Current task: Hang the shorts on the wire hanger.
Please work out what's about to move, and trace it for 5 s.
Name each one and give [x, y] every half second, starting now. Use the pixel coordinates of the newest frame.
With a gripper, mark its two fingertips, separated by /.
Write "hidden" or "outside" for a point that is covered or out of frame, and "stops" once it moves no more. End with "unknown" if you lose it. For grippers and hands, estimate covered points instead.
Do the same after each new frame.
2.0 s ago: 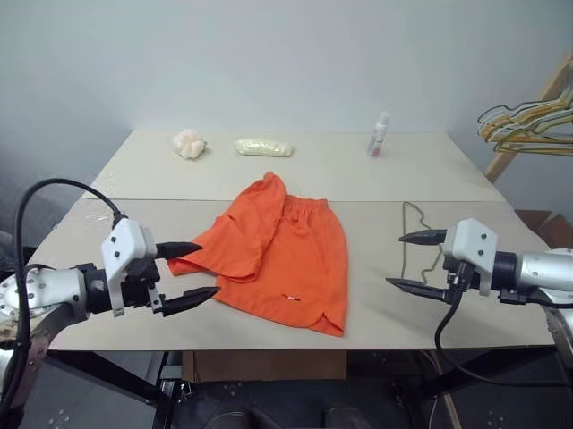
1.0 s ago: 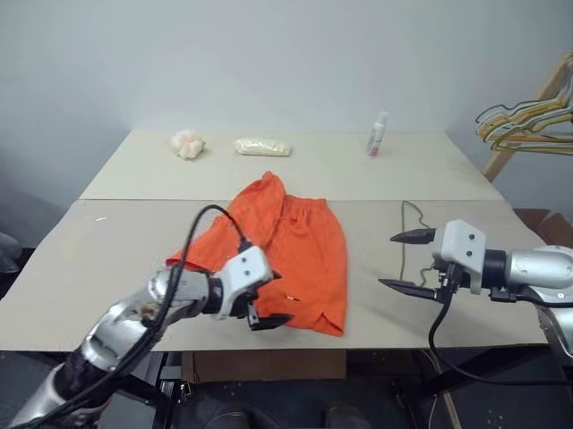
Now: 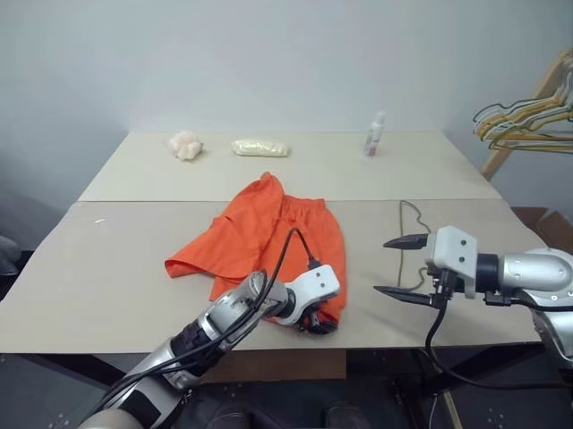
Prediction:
orange shorts: [270, 252] [262, 250] [233, 254] [228, 258] [226, 259] [224, 260] [217, 261] [211, 262] [205, 262] [222, 266] [251, 270]
olive green wire hanger: [424, 244] [415, 242] [410, 241] [418, 243] [415, 242] [412, 241] [408, 240] [404, 239] [399, 238] [402, 238] [406, 239]
left gripper: [332, 320]/[338, 327] [318, 307]/[321, 311] [231, 322]/[234, 326] [215, 314]/[208, 355] [230, 306]/[240, 342] [228, 319]/[234, 337] [216, 319]/[219, 328] [204, 314]/[206, 322] [192, 310]/[194, 316] [194, 313]/[196, 319] [205, 294]/[206, 300]
right gripper: [382, 245]/[372, 287] [387, 244]/[377, 285] [348, 247]/[345, 288] [343, 248]/[340, 288] [345, 253]/[341, 293] [346, 252]/[343, 292] [328, 246]/[326, 282] [304, 238]/[304, 269] [281, 235]/[284, 251] [305, 258]/[307, 262] [341, 262]/[342, 267]

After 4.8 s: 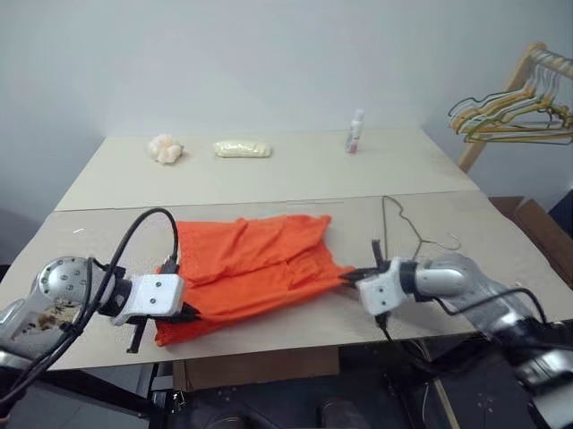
orange shorts: [248, 272] [257, 265] [272, 147] [279, 162] [266, 210] [253, 258] [257, 273] [266, 277] stops
olive green wire hanger: [406, 240] [404, 239] [399, 237] [389, 233] [386, 234] [384, 235] [387, 236] [394, 238] stops
left gripper: [200, 312]/[201, 318] [215, 259]/[216, 264] [206, 91]/[208, 96] [214, 138]/[216, 144] [209, 233]/[210, 239] [203, 328]/[205, 334] [204, 348]/[200, 379] [211, 291]/[211, 340] [224, 261]/[228, 308] [237, 271]/[241, 316] [246, 274]/[249, 318]
right gripper: [339, 275]/[341, 280] [343, 237]/[344, 241] [361, 136]/[360, 140] [356, 170]/[355, 174] [347, 224]/[348, 228] [338, 278]/[340, 282] [346, 285]/[348, 300] [378, 269]/[374, 299] [391, 257]/[388, 290] [384, 251]/[388, 281] [387, 247]/[390, 272]

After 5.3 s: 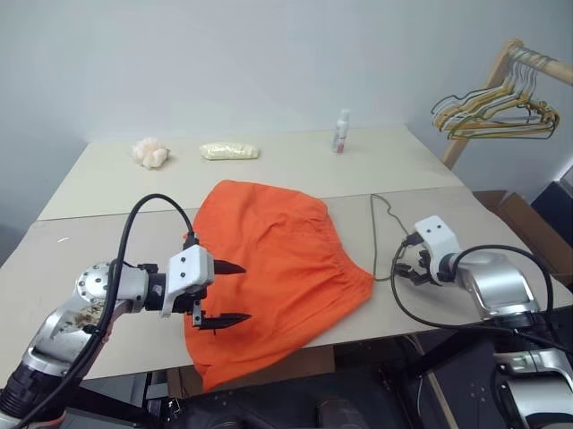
orange shorts: [269, 277] [269, 277] [269, 277] [261, 280] [253, 283] [247, 285] [247, 285] [247, 285] [247, 285] [256, 281] [256, 281]
olive green wire hanger: [395, 237] [394, 236] [399, 236] [374, 228] [341, 218] [319, 210] [321, 205] [322, 210] [320, 224] [325, 228] [323, 228]
left gripper: [247, 271]/[252, 315] [248, 262]/[254, 307] [250, 237]/[265, 278] [260, 226]/[276, 265] [273, 217]/[287, 252] [279, 222]/[290, 254] [278, 239]/[282, 254] [274, 243]/[274, 246] [262, 246]/[263, 249] stops
right gripper: [399, 246]/[394, 268] [396, 251]/[388, 266] [393, 257]/[392, 261] [387, 243]/[386, 246] [377, 222]/[377, 226] [370, 205]/[370, 209] [373, 198]/[373, 202] [377, 197]/[375, 209] [389, 192]/[381, 239] [379, 223]/[376, 259] [374, 240]/[372, 250]

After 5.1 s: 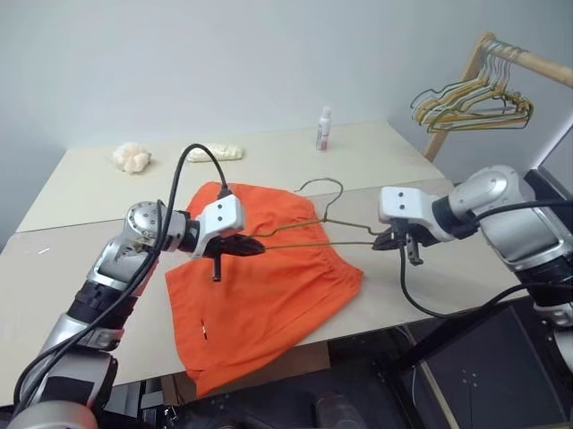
orange shorts: [256, 281] [258, 280] [258, 280] [266, 277] [262, 277] [257, 278] [256, 277] [255, 276] [256, 272] [255, 265] [253, 256]
olive green wire hanger: [322, 228] [361, 233] [410, 236] [403, 258] [397, 256] [388, 263] [371, 257] [358, 252] [348, 247] [335, 221] [324, 183]
left gripper: [265, 248]/[266, 251] [262, 236]/[262, 260] [252, 217]/[257, 260] [249, 225]/[252, 269] [249, 230]/[252, 275] [246, 235]/[250, 280] [243, 238]/[247, 282] [239, 240]/[243, 286] stops
right gripper: [373, 243]/[372, 248] [399, 268]/[398, 272] [429, 291]/[429, 294] [428, 315]/[428, 318] [422, 313]/[422, 317] [418, 323]/[418, 326] [396, 312]/[397, 315] [380, 303]/[381, 307] [363, 295]/[364, 298] [350, 269]/[351, 272] [346, 239]/[346, 242]

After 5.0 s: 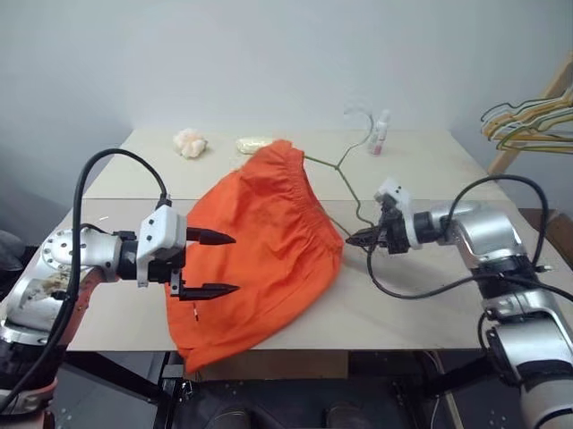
orange shorts: [253, 256] [243, 266] [234, 274] [228, 279] [223, 284] [220, 288] stops
olive green wire hanger: [324, 183] [306, 206] [295, 216] [286, 220] [281, 221] [278, 221] [275, 215] [270, 205] [272, 200] stops
left gripper: [236, 240]/[240, 287] [222, 206]/[226, 253] [203, 163]/[209, 210] [213, 186]/[216, 220] [225, 212]/[227, 230] [236, 233]/[238, 237] [236, 230]/[237, 233] [233, 226]/[234, 230] stops
right gripper: [346, 239]/[346, 242] [343, 253]/[343, 257] [339, 257]/[339, 261] [336, 258]/[336, 262] [335, 258]/[334, 262] [335, 257]/[334, 261] [364, 236]/[354, 250] [385, 222]/[363, 245] [329, 249]/[309, 268] [318, 258]/[298, 279] [313, 274]/[301, 290]

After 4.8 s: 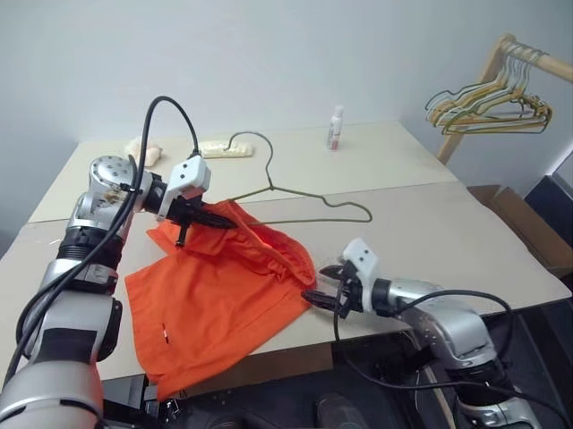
orange shorts: [216, 290] [220, 289] [244, 288] [256, 288] [258, 289] [260, 290] [261, 290] [254, 290] [259, 289] [270, 292] [288, 302]
olive green wire hanger: [274, 202] [274, 202] [258, 222] [258, 235] [252, 247] [253, 251] [255, 254] [257, 254] [264, 249] [280, 247] [313, 240]
left gripper: [237, 224]/[237, 228] [236, 224]/[236, 228] [218, 242]/[219, 246] [219, 254]/[219, 257] [218, 264]/[218, 268] [220, 262]/[220, 266] [221, 262]/[221, 265] [217, 259]/[217, 263] [222, 252]/[223, 256] [231, 234]/[233, 245] [246, 190]/[249, 218]
right gripper: [319, 271]/[300, 293] [305, 279]/[303, 284] [335, 265]/[335, 270] [351, 265]/[351, 269] [354, 269]/[354, 273] [349, 266]/[348, 271] [343, 260]/[340, 266] [343, 248]/[334, 274] [325, 256]/[319, 278] [324, 268]/[323, 275] [344, 281]/[343, 286]

